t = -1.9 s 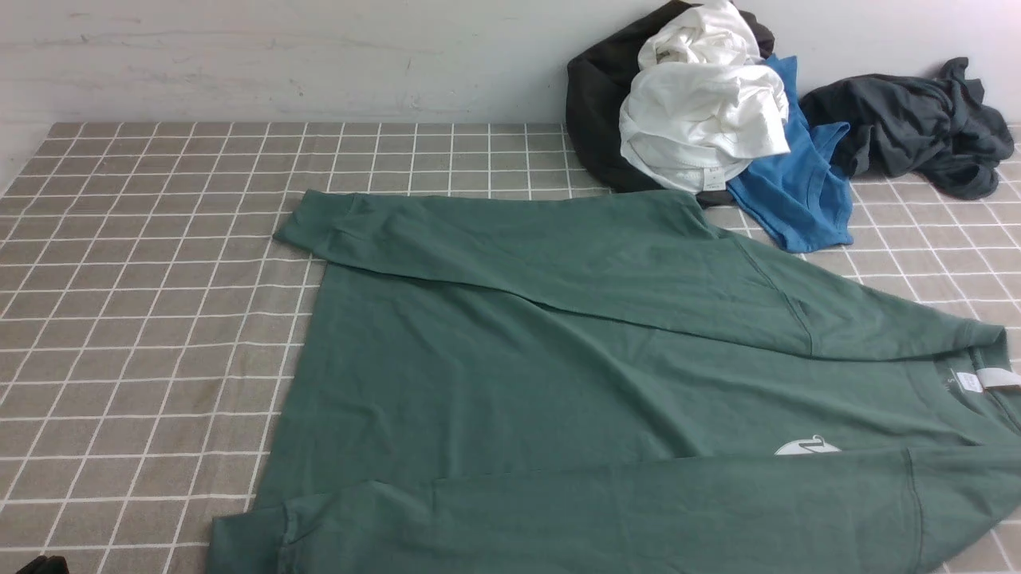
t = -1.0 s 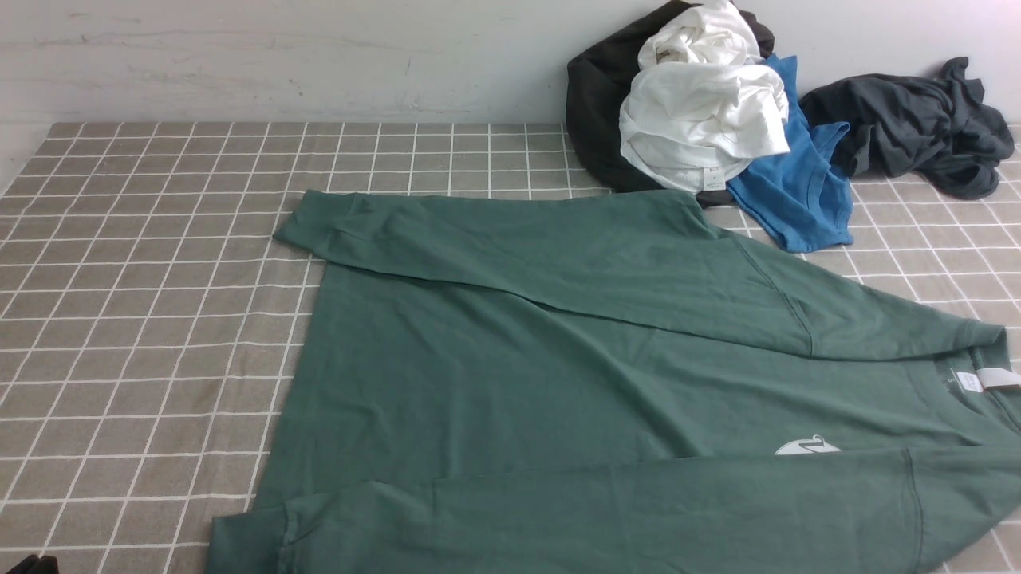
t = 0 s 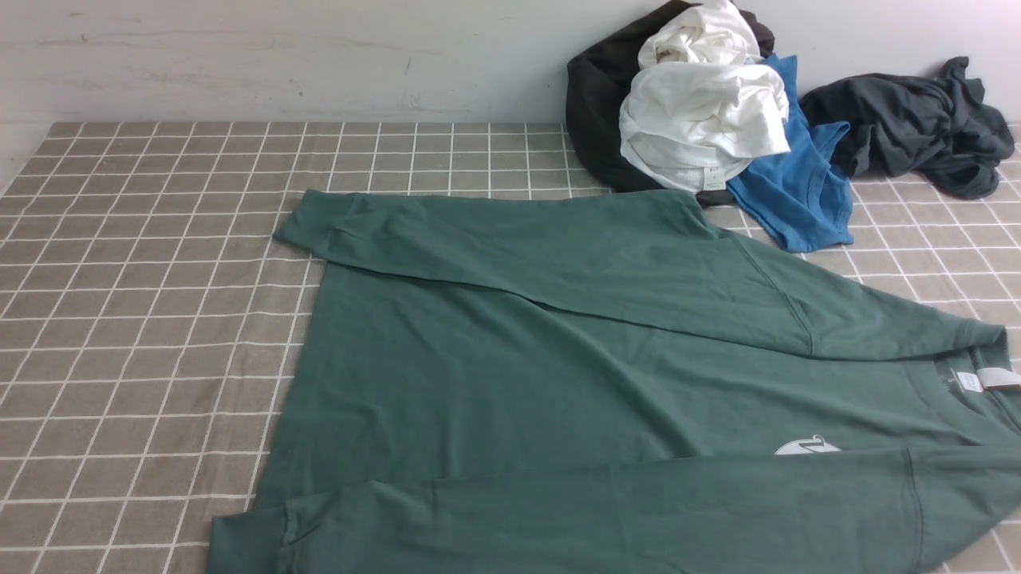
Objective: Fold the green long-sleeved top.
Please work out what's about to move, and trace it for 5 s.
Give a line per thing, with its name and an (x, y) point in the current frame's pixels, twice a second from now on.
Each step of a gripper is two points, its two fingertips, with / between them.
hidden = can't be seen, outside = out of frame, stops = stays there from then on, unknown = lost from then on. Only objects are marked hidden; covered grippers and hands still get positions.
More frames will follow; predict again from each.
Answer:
robot's left gripper: outside (140, 411)/(144, 411) (216, 535)/(270, 536) (262, 475)/(266, 476) (291, 261)/(295, 262) (281, 206)/(324, 211) (287, 226)/(313, 224) (274, 141)/(277, 141) (217, 368)/(230, 369) (204, 301)/(246, 310) (204, 215)/(251, 231)
robot's right gripper: outside outside (902, 451)/(903, 451) (900, 448)/(901, 447) (900, 445)/(900, 444) (900, 445)/(900, 444) (895, 404)/(896, 404) (899, 388)/(899, 388) (896, 388)/(897, 387) (868, 400)/(874, 398) (819, 351)/(865, 347)

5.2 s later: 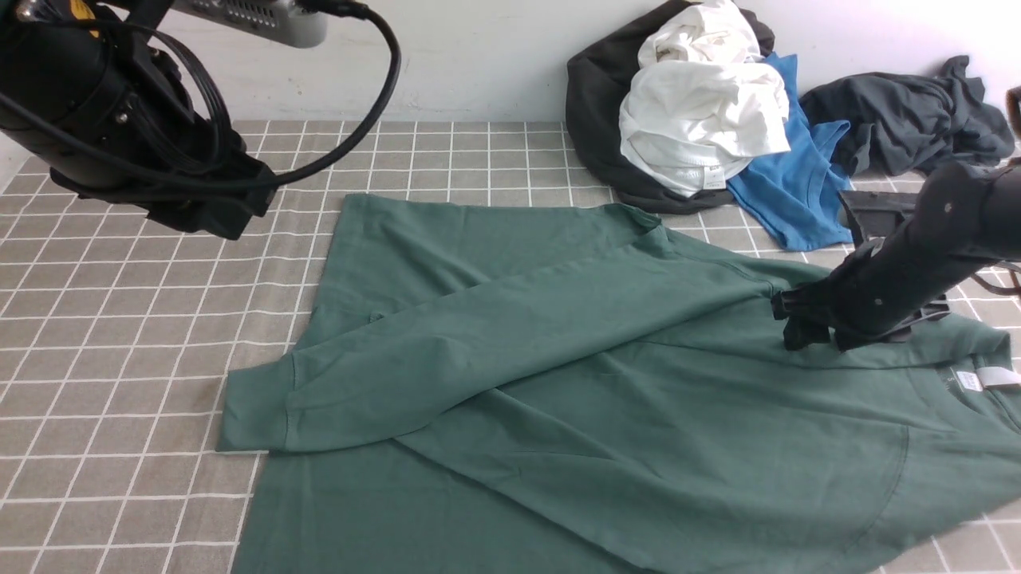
green long-sleeved top: (601, 410) (601, 410) (603, 408) (603, 408) (604, 407) (605, 405) (606, 402) (606, 402) (587, 360) (577, 346) (571, 351)
robot's left gripper: (184, 201)/(232, 219) (179, 231)/(227, 249) (235, 399)/(274, 428) (253, 568)/outside outside (235, 565)/(235, 565) (191, 522)/(191, 522) (202, 530)/(202, 530) (248, 244)/(251, 245) (327, 324)/(329, 325) (302, 455)/(318, 492)
robot's right gripper: (792, 345)/(836, 344) (851, 338)/(853, 338) (872, 307)/(896, 302) (745, 217)/(788, 202) (727, 222)/(768, 207) (806, 147)/(809, 144) (913, 528)/(915, 493) (930, 533)/(929, 506) (921, 278)/(922, 276) (863, 312)/(865, 311) (822, 342)/(823, 340)

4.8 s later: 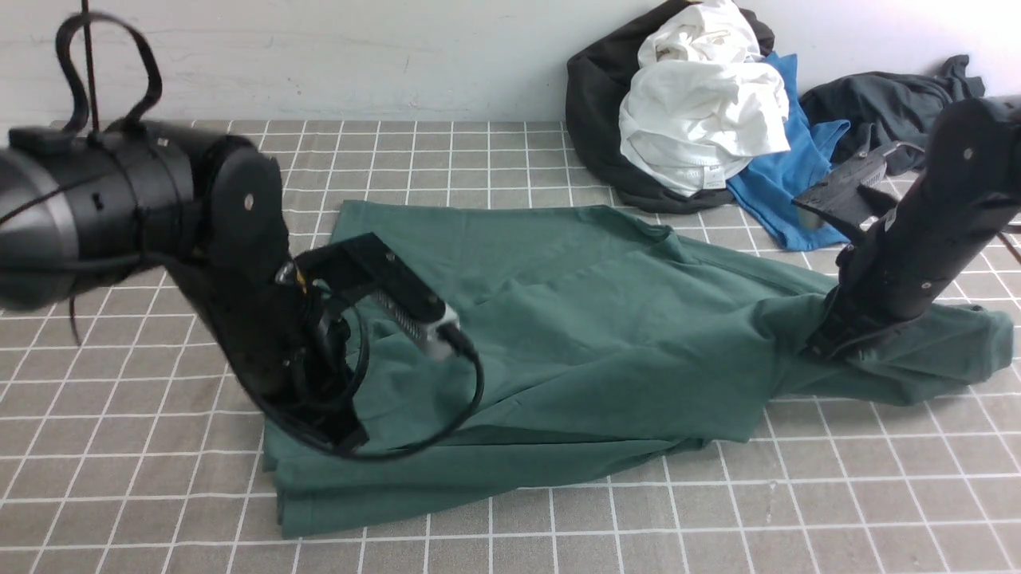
green long-sleeved top: (571, 351) (571, 351) (571, 350) (571, 349) (578, 328) (586, 302) (613, 294) stops
robot's left gripper: (328, 417)/(336, 427) (321, 445)/(325, 473) (315, 460)/(315, 461) (309, 463)/(314, 500) (298, 395)/(298, 395) (254, 167)/(254, 167) (306, 180)/(309, 181) (233, 96)/(270, 108) (166, 50)/(181, 55) outside outside
robot's right gripper: (835, 348)/(837, 346) (810, 337)/(812, 336) (809, 336)/(811, 335) (790, 319)/(792, 318) (803, 324)/(804, 323) (837, 254)/(839, 253) (809, 230)/(813, 228) (784, 173)/(805, 162) (700, 264)/(707, 259) (697, 184)/(697, 184) (555, 266)/(555, 266)

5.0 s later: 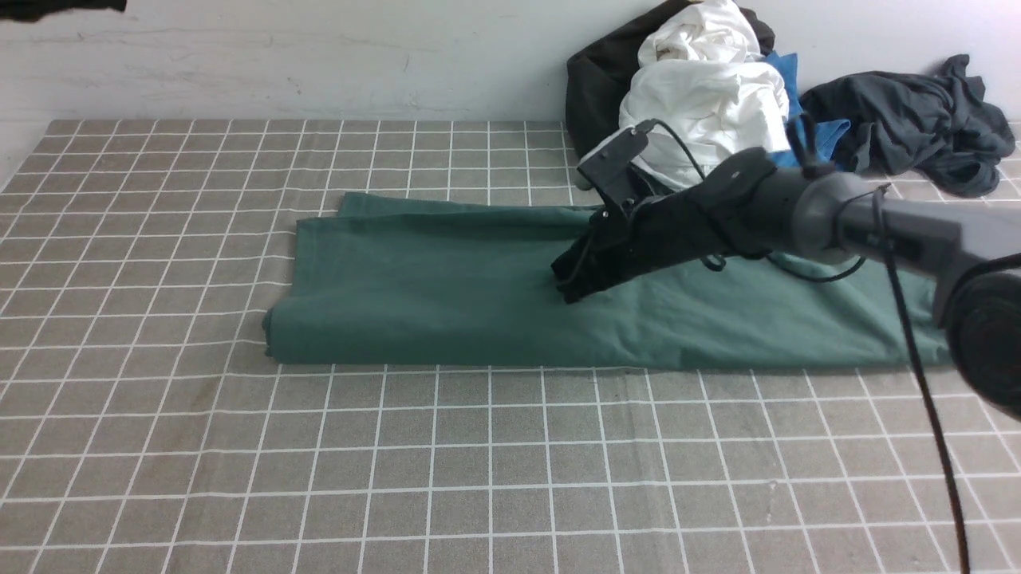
green long-sleeved top: (616, 290) (616, 290) (616, 290) (615, 288) (613, 280) (611, 271) (546, 298) stops
robot's left gripper: outside outside (3, 452)/(23, 456) (33, 417)/(53, 420) (33, 418)/(53, 421) (58, 411)/(77, 413) (59, 416)/(78, 418) (21, 393)/(41, 395) outside outside outside
robot's right gripper: (555, 266)/(555, 266) (648, 73)/(652, 72) (932, 252)/(973, 249) (931, 350)/(989, 354) outside (692, 61)/(697, 60) (396, 244)/(414, 233) (416, 240)/(438, 229) (403, 179)/(403, 179) outside (854, 350)/(855, 350)

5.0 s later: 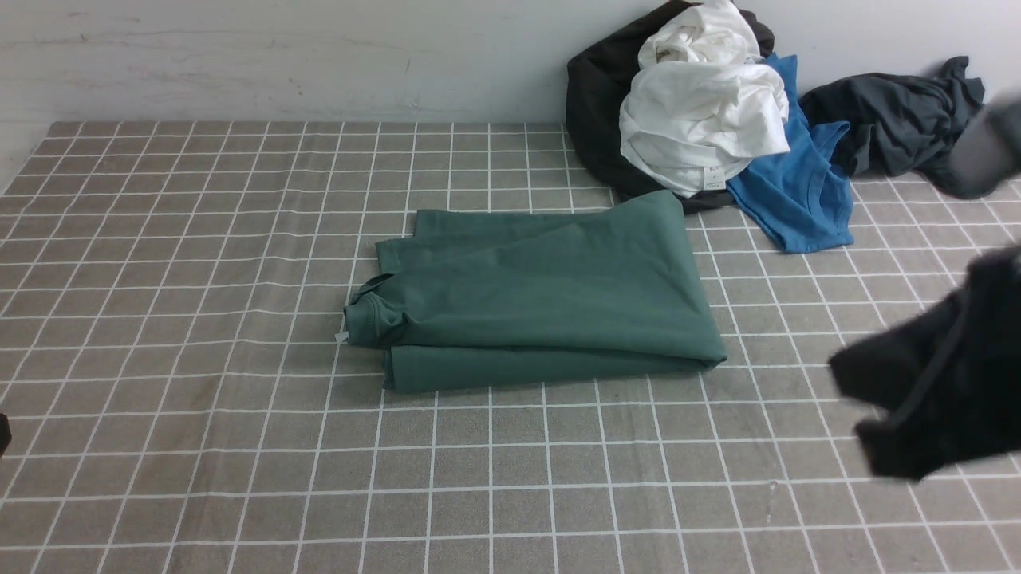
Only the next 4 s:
robot's left gripper: outside outside outside outside outside outside (47, 569)/(66, 572) outside outside
robot's right gripper: (854, 350)/(855, 350) outside (959, 474)/(960, 474) outside outside stops

